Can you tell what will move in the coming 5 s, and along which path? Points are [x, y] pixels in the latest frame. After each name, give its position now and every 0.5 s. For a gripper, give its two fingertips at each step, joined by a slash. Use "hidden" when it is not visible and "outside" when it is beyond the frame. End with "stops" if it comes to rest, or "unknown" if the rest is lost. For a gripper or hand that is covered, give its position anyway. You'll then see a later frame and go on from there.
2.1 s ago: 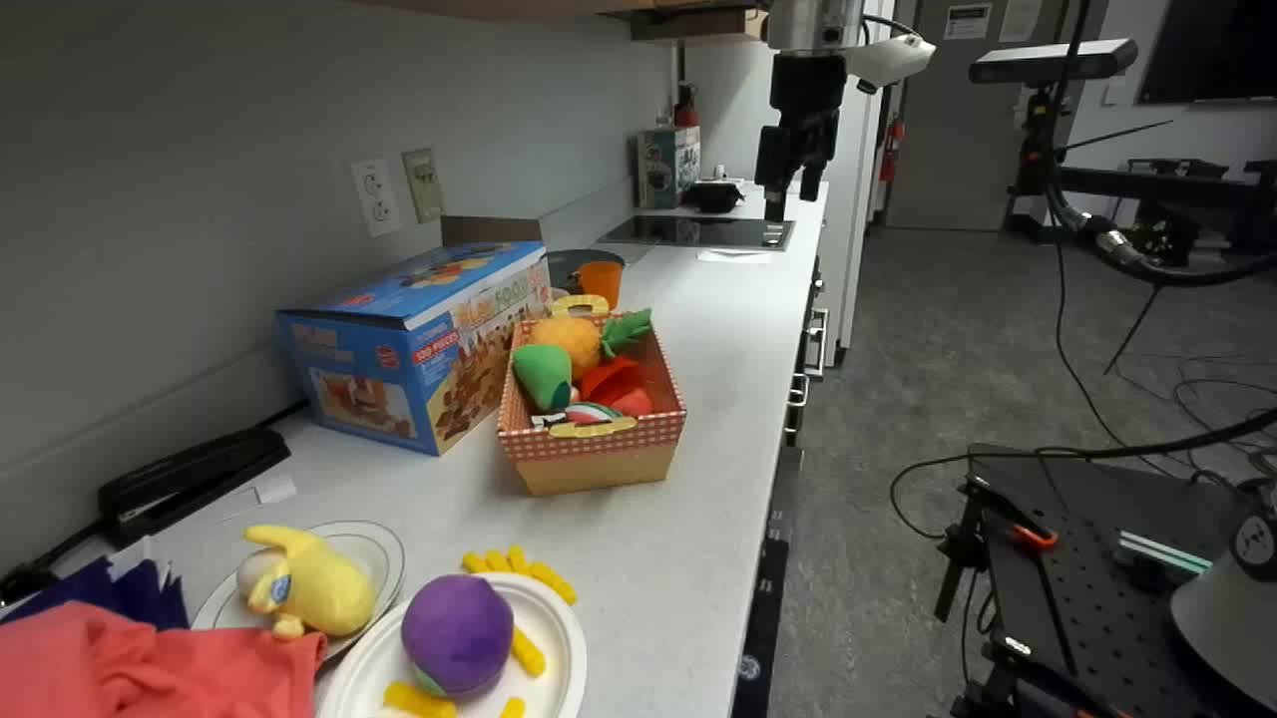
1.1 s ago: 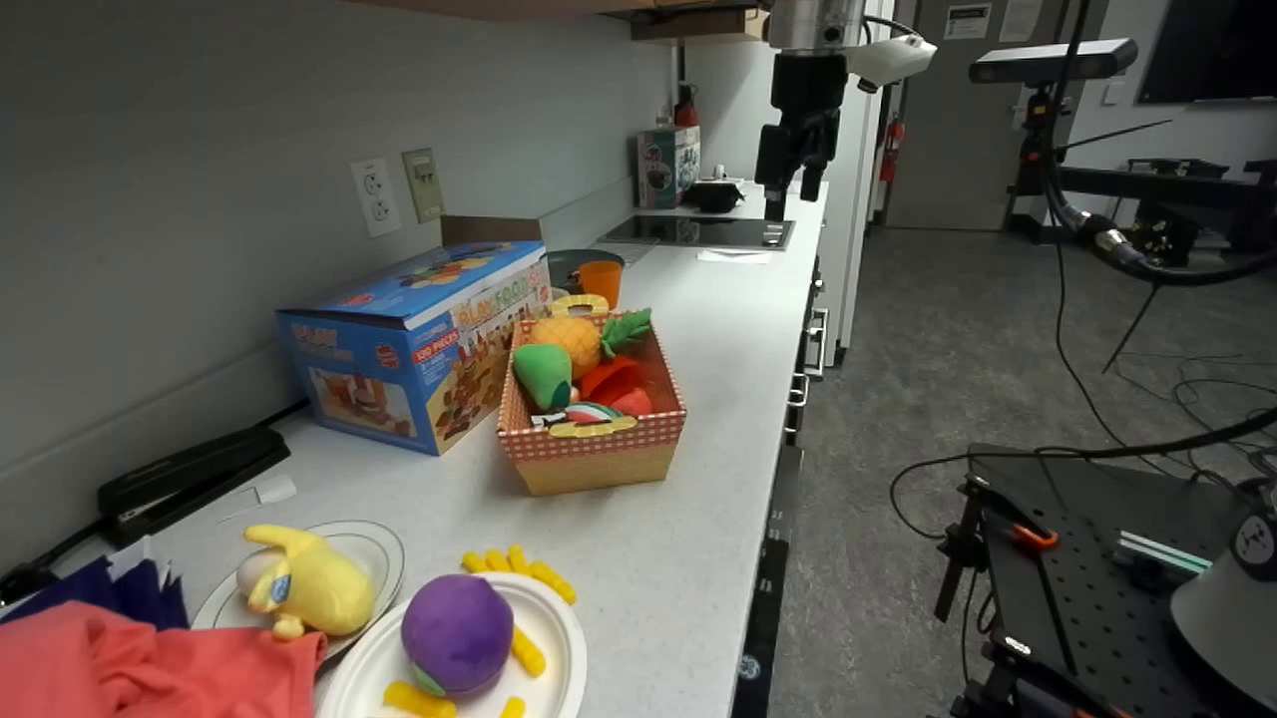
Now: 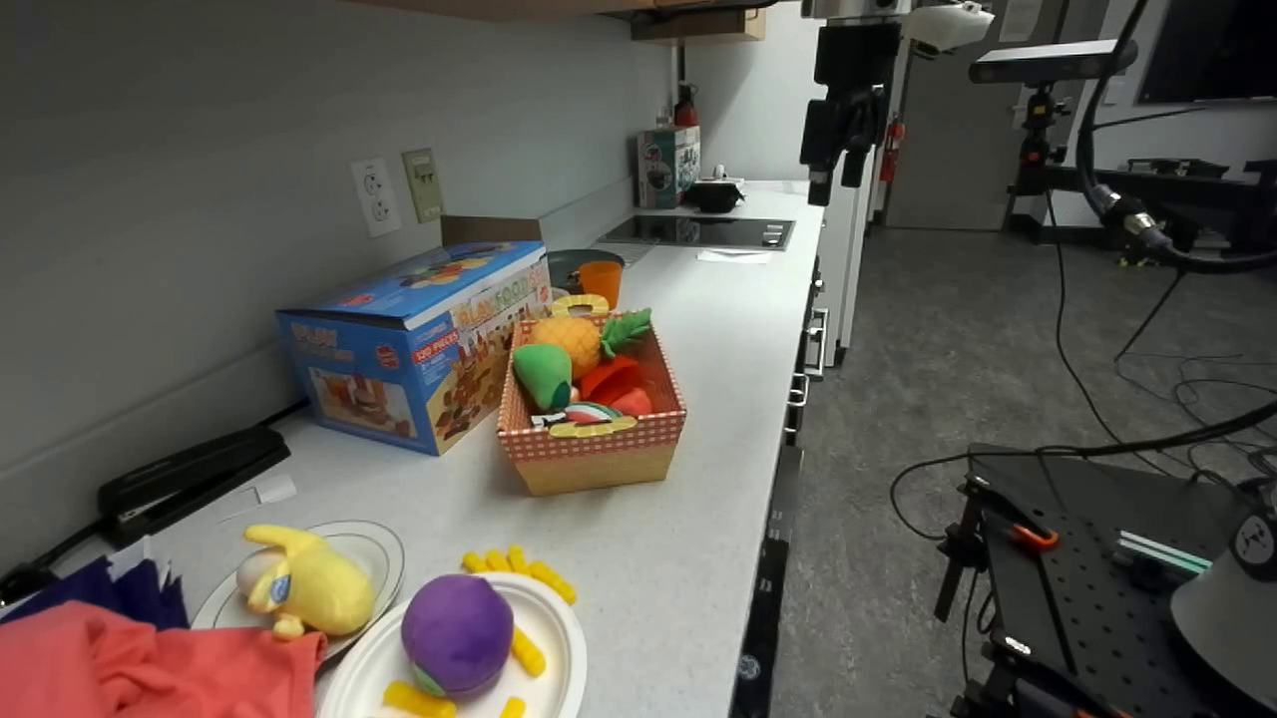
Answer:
black two-finger robot gripper: [818, 203]/[850, 185] [839, 139]/[875, 126] [849, 94]/[888, 86] [848, 94]/[888, 86] outside outside outside outside outside outside outside

